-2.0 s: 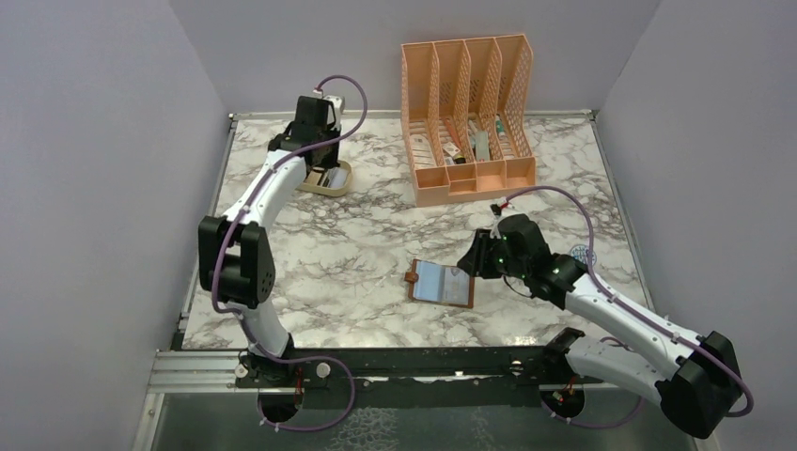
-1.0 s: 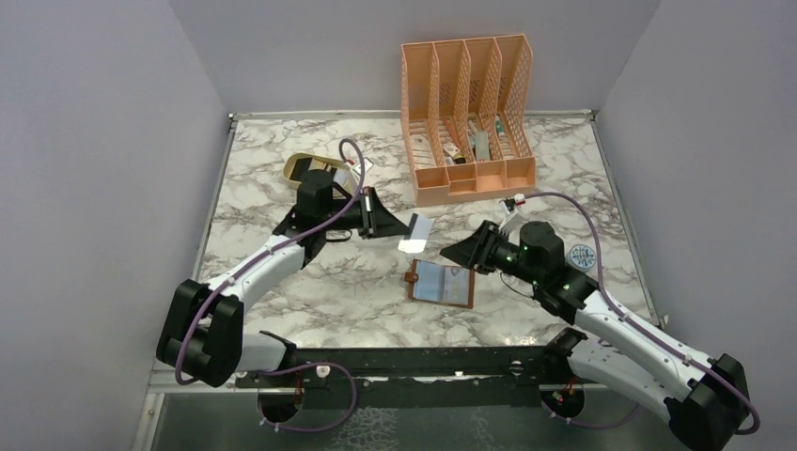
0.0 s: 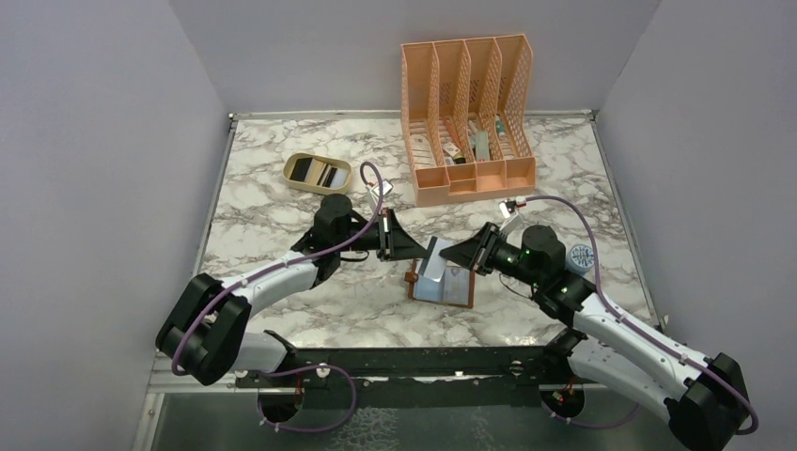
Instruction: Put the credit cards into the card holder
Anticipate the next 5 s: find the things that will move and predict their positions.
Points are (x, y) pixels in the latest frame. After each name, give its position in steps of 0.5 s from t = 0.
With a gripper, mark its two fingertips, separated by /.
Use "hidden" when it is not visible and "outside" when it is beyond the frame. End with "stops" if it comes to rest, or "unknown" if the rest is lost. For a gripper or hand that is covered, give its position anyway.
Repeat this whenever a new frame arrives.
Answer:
grey credit card with black stripe: (437, 259) (442, 262) (448, 273) (453, 279) (455, 283) stops
robot's left gripper: (429, 252)/(429, 252) (421, 265)/(425, 262) (415, 279)/(420, 277) (410, 288)/(414, 287) stops
robot's right gripper: (441, 252)/(443, 253) (449, 253)/(449, 254) (448, 263)/(449, 264) (452, 265)/(452, 265) (452, 276)/(453, 276) stops

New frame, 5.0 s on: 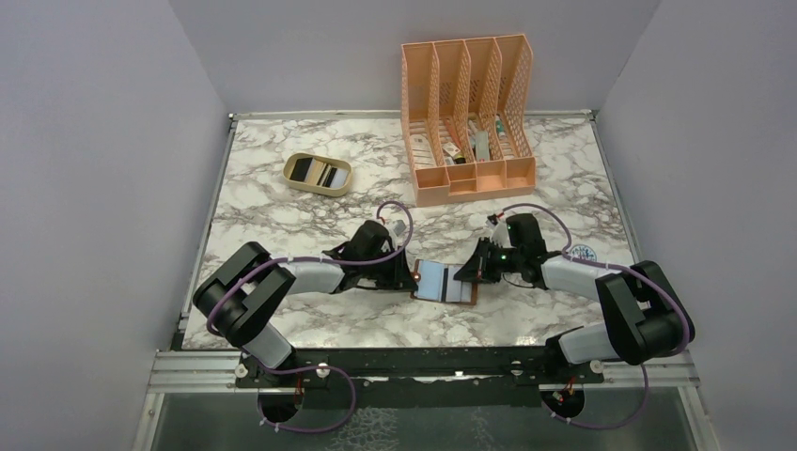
robot's right gripper: (456, 276)/(457, 276) (456, 272)/(457, 272) (456, 273)/(457, 274) (457, 277)/(458, 277) (454, 276)/(455, 276) (455, 267)/(465, 270) (452, 270)/(463, 274) (440, 278)/(451, 283) stops

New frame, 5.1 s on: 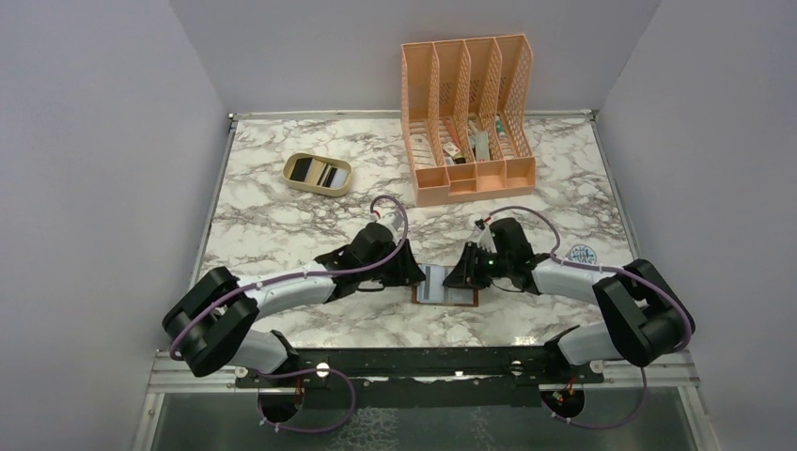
robot's left gripper: (414, 277)/(425, 277) (418, 276)/(429, 275) (418, 276)/(429, 275) (426, 273)/(434, 273) (432, 269)/(440, 269) (442, 267)/(448, 267) (422, 265)/(431, 264) (421, 266)/(431, 265) (422, 271)/(431, 269) (428, 270)/(436, 269) (436, 270)/(443, 270)

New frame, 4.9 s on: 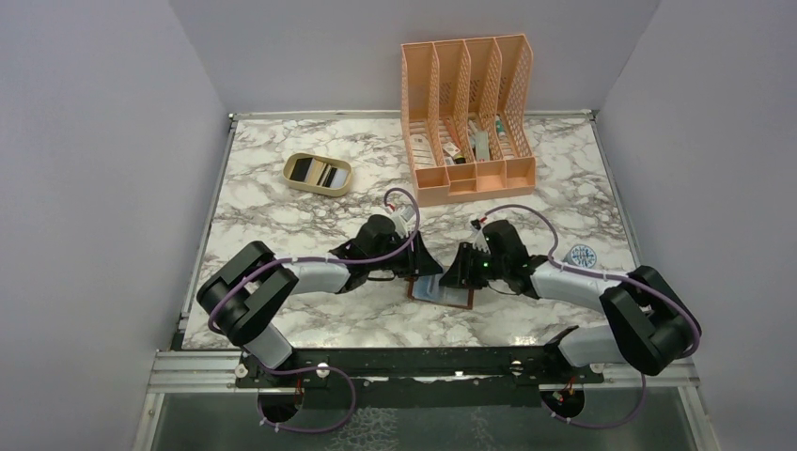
robot's left gripper: (435, 270)/(442, 270) (440, 270)/(447, 269) (444, 272)/(451, 271) (445, 274)/(452, 273) (447, 272)/(450, 272) (446, 271)/(450, 271) (419, 257)/(429, 257) (346, 197)/(361, 197) (316, 167)/(336, 172) (307, 168)/(329, 178) (294, 167)/(315, 174)
robot's right gripper: (440, 282)/(447, 284) (442, 278)/(453, 279) (445, 280)/(458, 282) (446, 282)/(459, 284) (449, 282)/(459, 283) (457, 280)/(468, 281) (457, 281)/(468, 283) (456, 278)/(466, 278) (449, 264)/(459, 264) stops

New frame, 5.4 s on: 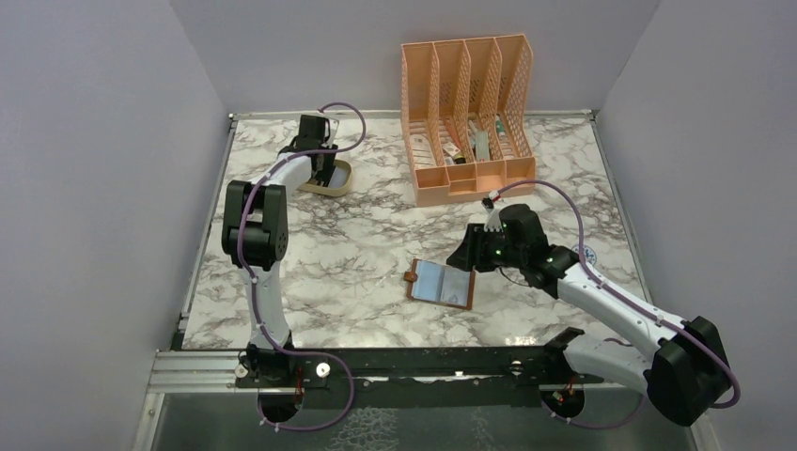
beige oval card tray: (319, 174) (319, 174) (319, 174) (319, 174) (319, 174) (320, 175) (320, 176) (312, 175) (303, 174) (300, 174) (297, 174)
robot's left gripper: (301, 169)/(318, 174) (311, 169)/(314, 170) (313, 165)/(313, 165) (308, 156)/(329, 163) (308, 166)/(335, 177) (312, 165)/(341, 178) (305, 163)/(330, 175) (302, 161)/(322, 172) (284, 160)/(302, 167) (279, 161)/(294, 167) (282, 165)/(293, 169)
robot's right gripper: (448, 261)/(458, 260) (449, 263)/(459, 263) (449, 264)/(459, 263) (448, 264)/(459, 264) (447, 265)/(457, 265) (446, 264)/(457, 264) (446, 264)/(457, 264) (446, 264)/(456, 264) (446, 264)/(456, 264) (435, 251)/(444, 252) (413, 224)/(420, 227)

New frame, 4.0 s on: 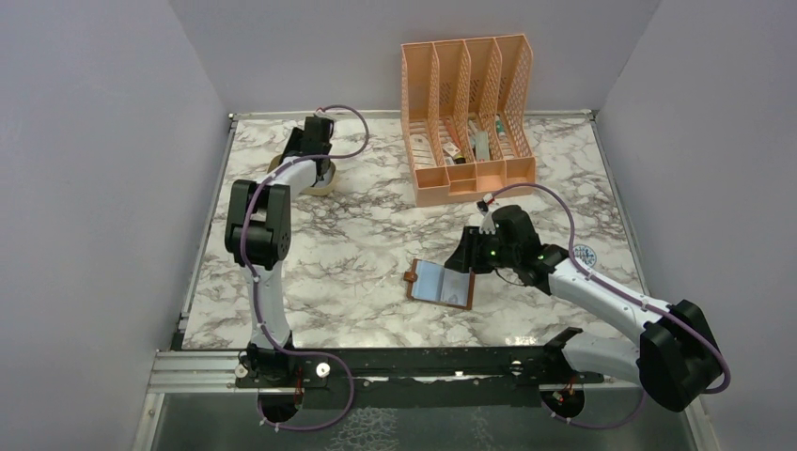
beige oval card tray: (303, 174) (300, 174) (296, 174) (296, 174) (299, 175) (316, 183) (346, 203) (352, 209) stops
robot's left gripper: (283, 160)/(300, 167) (280, 161)/(294, 167) (282, 165)/(293, 169) (285, 169)/(298, 173) (314, 172)/(327, 174) (333, 187)/(341, 187) (368, 219)/(375, 218) (349, 180)/(371, 181) (326, 177)/(353, 190) (325, 189)/(351, 205) (333, 188)/(357, 205)
robot's right gripper: (446, 264)/(456, 264) (432, 245)/(440, 247) (411, 224)/(419, 226) (405, 224)/(413, 226) (410, 227)/(418, 229) (417, 229)/(425, 230) (422, 231)/(432, 235) (392, 219)/(404, 226) (375, 219)/(385, 225) stops

